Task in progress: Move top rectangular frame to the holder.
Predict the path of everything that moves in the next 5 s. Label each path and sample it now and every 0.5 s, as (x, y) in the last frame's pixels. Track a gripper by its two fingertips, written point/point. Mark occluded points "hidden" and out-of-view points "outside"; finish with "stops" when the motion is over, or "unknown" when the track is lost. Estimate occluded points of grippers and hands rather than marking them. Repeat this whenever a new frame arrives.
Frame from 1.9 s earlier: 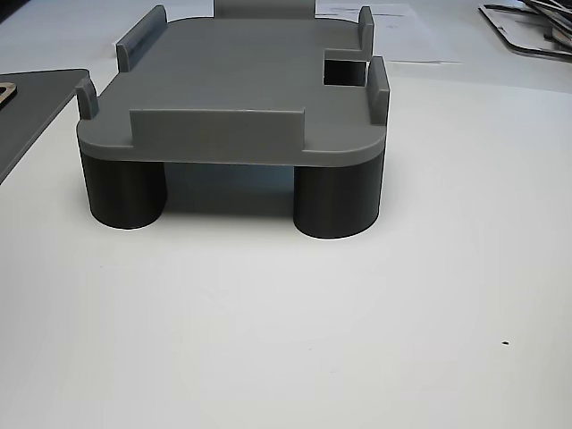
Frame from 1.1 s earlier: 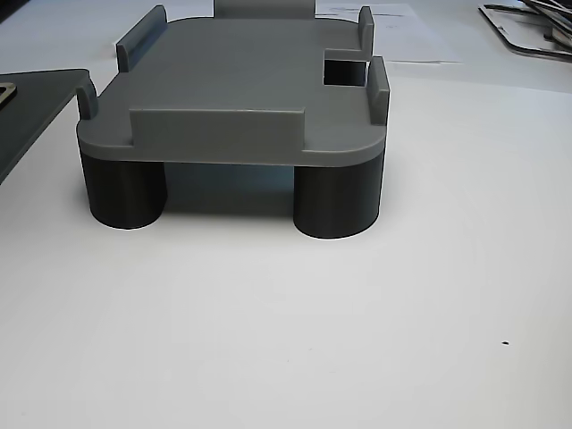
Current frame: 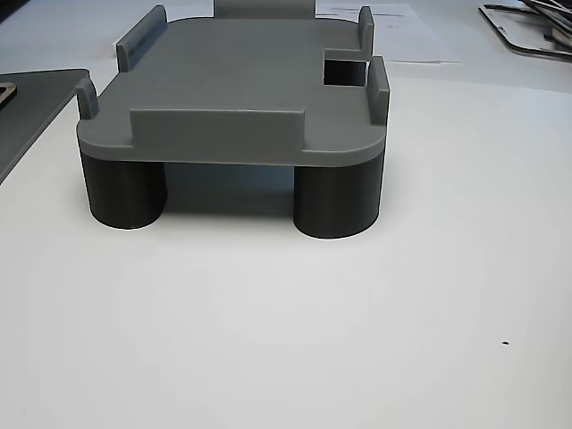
black rectangular frame with tan tape: (4, 93) (4, 93) (4, 93) (4, 93) (4, 93) (4, 90) (7, 74) (18, 18) hidden hidden hidden

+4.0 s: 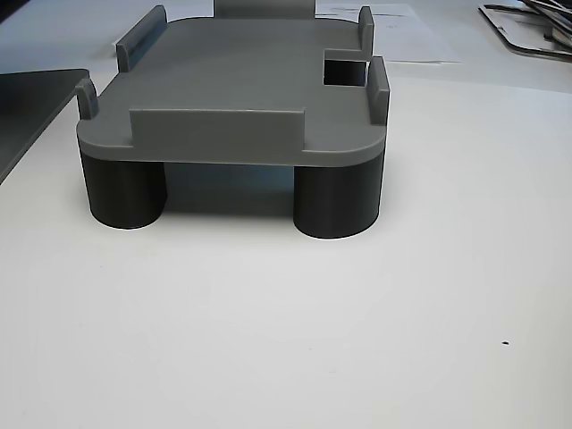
black rectangular frame with tan tape: hidden hidden hidden (259, 6) (252, 17) (247, 26) (242, 36) (240, 44) (241, 53) (241, 62) (242, 69)
black robot gripper: outside outside outside (123, 42)/(148, 34) (115, 57)/(140, 49) (111, 64)/(136, 56) (107, 71)/(133, 63) (105, 74)/(130, 66) outside outside outside

